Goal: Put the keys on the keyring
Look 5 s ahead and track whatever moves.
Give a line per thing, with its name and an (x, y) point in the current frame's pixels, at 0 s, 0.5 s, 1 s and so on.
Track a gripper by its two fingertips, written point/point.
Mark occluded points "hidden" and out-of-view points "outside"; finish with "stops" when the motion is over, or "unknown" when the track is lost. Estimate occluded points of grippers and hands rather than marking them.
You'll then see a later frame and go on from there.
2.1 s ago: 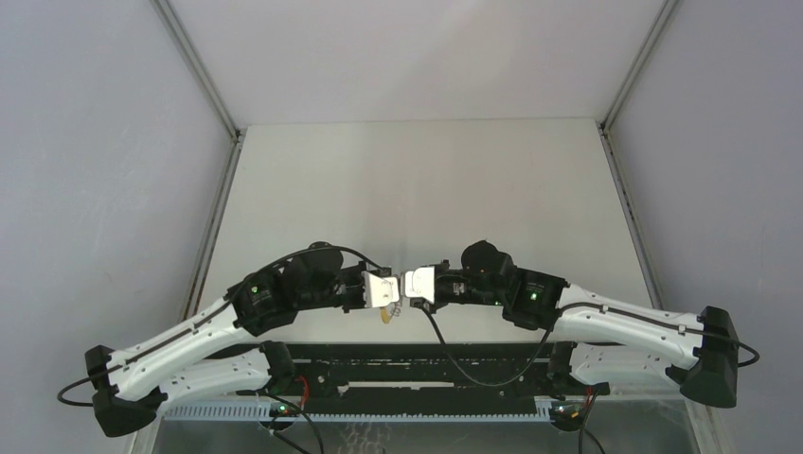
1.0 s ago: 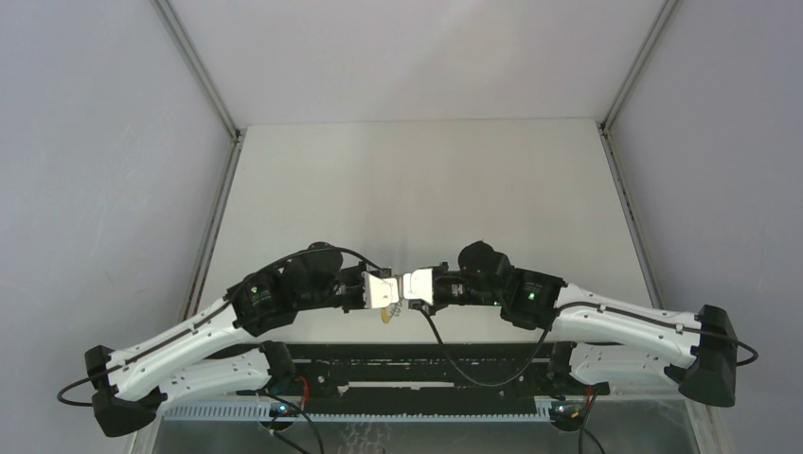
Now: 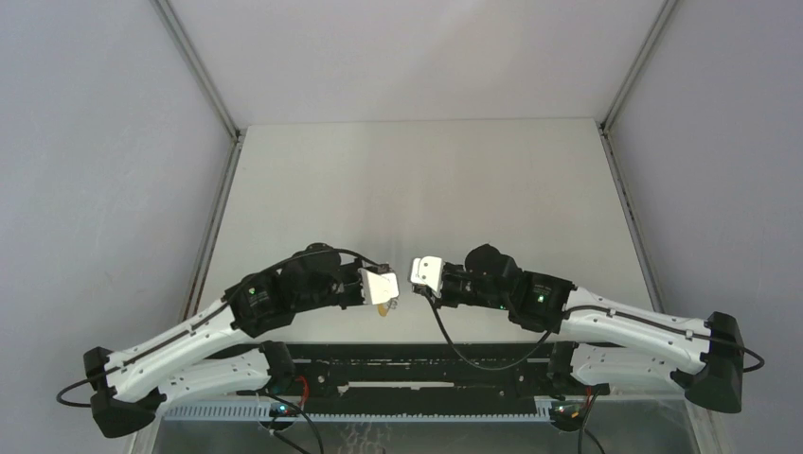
large keyring with yellow tag: (386, 293) (357, 263) (345, 251) (346, 251) (346, 251) (346, 251) (325, 238) (305, 227) stops
key with blue tag: hidden (424, 309) hidden hidden hidden hidden hidden (415, 291) stops
robot's left gripper: (380, 278)/(380, 278) (344, 248)/(344, 248) (334, 239)/(334, 239) (336, 238)/(336, 238) (336, 238)/(336, 238) (335, 238)/(335, 238) (328, 234)/(328, 234) (288, 222)/(288, 222) stops
robot's right gripper: (413, 283)/(413, 283) (429, 305)/(429, 304) (417, 294)/(418, 293) (412, 289)/(412, 289) (407, 285)/(407, 284) (410, 291)/(410, 291) stops

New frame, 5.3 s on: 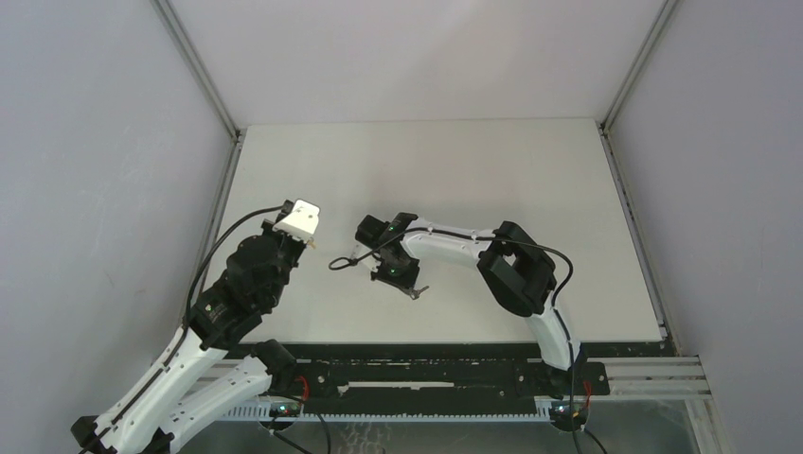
large keyring with yellow tag: (305, 226) (305, 226) (305, 226) (305, 226) (309, 228) (319, 233) (329, 238) (332, 243) (339, 249) (370, 263) (392, 272)
key with blue tag: (415, 291) (417, 291) (418, 291) (419, 292) (420, 290) (422, 283) (424, 277) hidden hidden hidden (427, 270)
robot's left gripper: (290, 221)/(290, 221) (290, 221)/(290, 221) (290, 221)/(290, 221) (291, 221)/(291, 221) (291, 221)/(291, 221) (294, 221)/(294, 221) (316, 227)/(316, 227) (328, 236)/(328, 236) (332, 239)/(332, 239) (363, 245)/(363, 245) (387, 257)/(387, 257)
robot's right gripper: (409, 293)/(410, 290) (411, 294)/(411, 292) (412, 294)/(413, 292) (412, 295)/(413, 292) (414, 295)/(414, 292) (416, 293)/(416, 292) (421, 273)/(421, 273) (439, 278)/(439, 278) (445, 259)/(446, 259) (437, 253)/(437, 253) (432, 264)/(432, 263)

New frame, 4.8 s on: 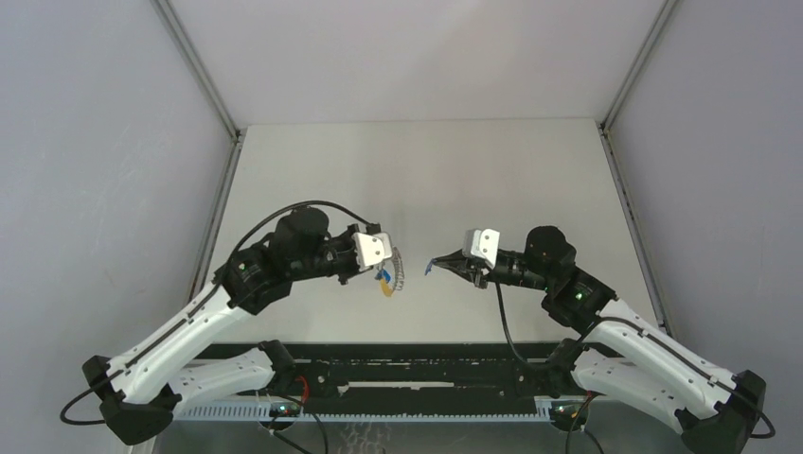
large keyring with yellow tag: (390, 271) (394, 275) (399, 284) (385, 273) (335, 248) (301, 238) (301, 241) (305, 243) (308, 243) stops
key with blue tag: (429, 267) (424, 275) (419, 273) (417, 282) (424, 295) (430, 310) (418, 304) (410, 300) stops
robot's left gripper: (383, 255)/(383, 255) (387, 262)/(387, 262) (393, 272)/(393, 272) (393, 267)/(393, 267) (332, 242)/(332, 242) (292, 234)/(292, 234) (288, 232)/(288, 232) (292, 232)/(292, 232) stops
robot's right gripper: (434, 260)/(435, 259) (426, 268)/(426, 267) (419, 270)/(419, 269) (416, 274)/(416, 273) (416, 293)/(416, 293) (433, 312)/(433, 311) (415, 302)/(415, 301) (406, 297)/(407, 296) (408, 299)/(409, 296) (408, 296)/(409, 291) (414, 302)/(415, 298)

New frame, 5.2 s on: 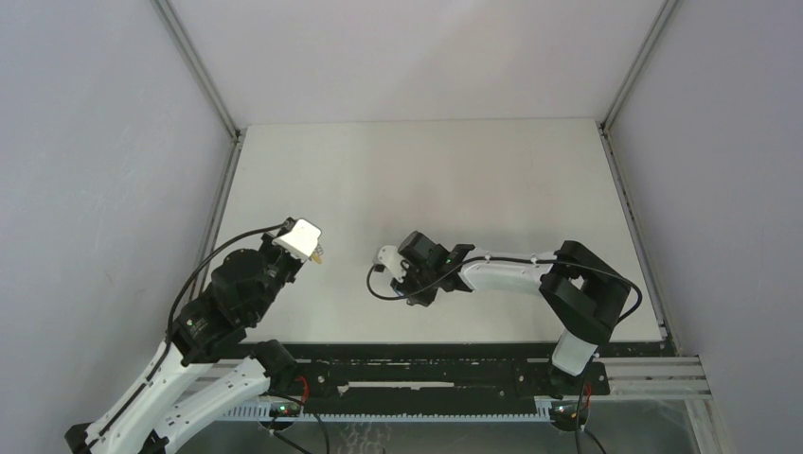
large keyring with yellow tag: (312, 245) (312, 245) (310, 243) (310, 243) (310, 243) (314, 245) (328, 248) (359, 254) (387, 264) (389, 278) (387, 281)
key with blue tag: (405, 296) (408, 297) (410, 300) (410, 300) (410, 300) (410, 298) (411, 284) (413, 263) (414, 266) (410, 270) (405, 273)
robot's left gripper: (298, 232)/(298, 232) (298, 232)/(298, 232) (296, 231)/(296, 231) (295, 231)/(295, 231) (296, 231)/(296, 231) (297, 232)/(297, 232) (317, 236)/(317, 236) (349, 238)/(349, 238) (380, 251)/(380, 251) (383, 264)/(383, 264) (382, 266)/(382, 266)
robot's right gripper: (412, 300)/(413, 296) (403, 293)/(405, 288) (409, 299)/(410, 295) (409, 298)/(410, 295) (410, 298)/(411, 297) (409, 297)/(409, 296) (411, 276)/(411, 275) (420, 255)/(420, 254) (414, 261)/(414, 261) (407, 267)/(407, 267) (399, 266)/(399, 265)

